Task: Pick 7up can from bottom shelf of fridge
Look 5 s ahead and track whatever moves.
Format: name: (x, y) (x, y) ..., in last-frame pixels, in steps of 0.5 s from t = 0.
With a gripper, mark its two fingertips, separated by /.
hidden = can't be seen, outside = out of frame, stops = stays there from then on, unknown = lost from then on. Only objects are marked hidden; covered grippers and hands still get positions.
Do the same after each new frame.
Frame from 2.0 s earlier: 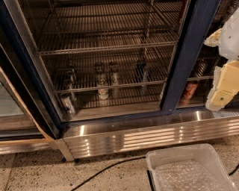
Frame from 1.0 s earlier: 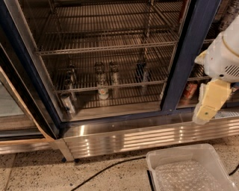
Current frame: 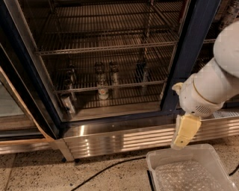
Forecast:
yellow two-finger gripper: (176, 148)/(173, 88) (167, 152)/(164, 95) (153, 151)/(154, 100) (138, 145)/(145, 100) (131, 141)/(139, 100) (127, 139)/(135, 100) (123, 138)/(132, 101) (116, 133)/(128, 100) (112, 128)/(126, 96) (110, 122)/(126, 92) (109, 117)/(125, 88)

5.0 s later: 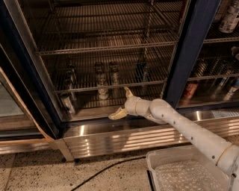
yellow two-finger gripper: (109, 117)/(125, 88) (104, 112)/(122, 86) (98, 107)/(119, 84) (94, 104)/(117, 83) (91, 104)/(116, 84) (89, 102)/(115, 85) (88, 100)/(114, 85) (89, 97)/(114, 84) (90, 93)/(114, 82) (91, 93)/(112, 82) (93, 91)/(109, 84)

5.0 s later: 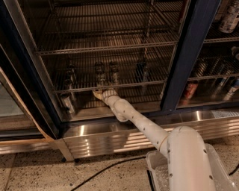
silver 7up can: (102, 89) (102, 89) (102, 89) (102, 89) (102, 89) (103, 91) (104, 94) (106, 95) (107, 97) (108, 99) (108, 103)
yellow two-finger gripper: (93, 91)/(109, 84) (96, 91)/(106, 85) (96, 91)/(106, 85) (96, 91)/(106, 86) (96, 92)/(106, 86) (98, 94)/(108, 87) (99, 97)/(109, 89) (99, 101)/(111, 92) (100, 103)/(112, 93) (101, 105)/(113, 95) (102, 110)/(113, 98)

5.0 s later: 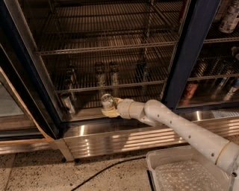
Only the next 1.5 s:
silver 7up can: (108, 103) (108, 107) (110, 109) (112, 110)
yellow two-finger gripper: (102, 110)/(113, 98) (103, 115)/(113, 102) (104, 118)/(115, 103) (105, 119)/(116, 103)

